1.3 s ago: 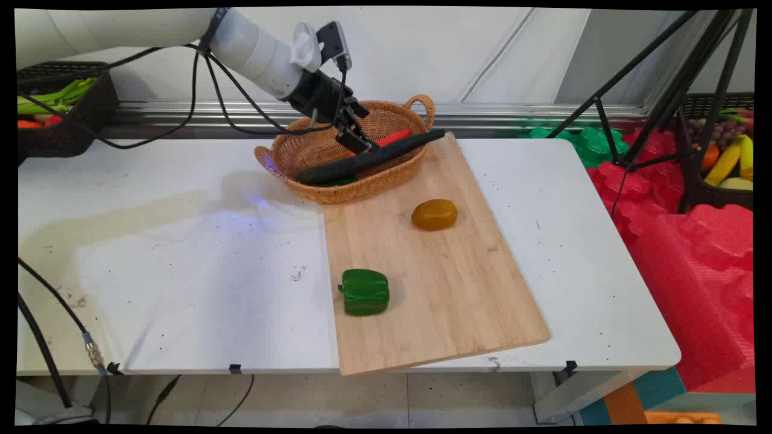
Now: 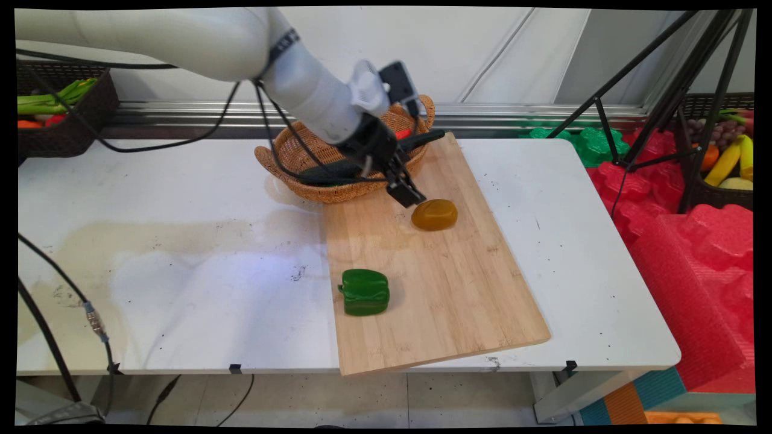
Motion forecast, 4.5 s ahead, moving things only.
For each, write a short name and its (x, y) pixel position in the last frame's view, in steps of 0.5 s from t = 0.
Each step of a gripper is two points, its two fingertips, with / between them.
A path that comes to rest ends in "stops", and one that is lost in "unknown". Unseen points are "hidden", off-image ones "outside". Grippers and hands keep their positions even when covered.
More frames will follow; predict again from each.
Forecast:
yellow-brown oval fruit: (434, 215) (434, 215) (434, 214) (431, 204) (420, 160) (404, 125) (379, 111) (356, 98) (362, 111) (370, 118)
black robot gripper: (416, 204)/(414, 180) (433, 219)/(427, 192) (443, 228)/(435, 202) (433, 214)/(430, 196) (421, 170)/(420, 152) (406, 136)/(407, 119) (382, 120)/(386, 107) (360, 106)/(367, 96) (366, 118)/(370, 107) (375, 125)/(378, 113)

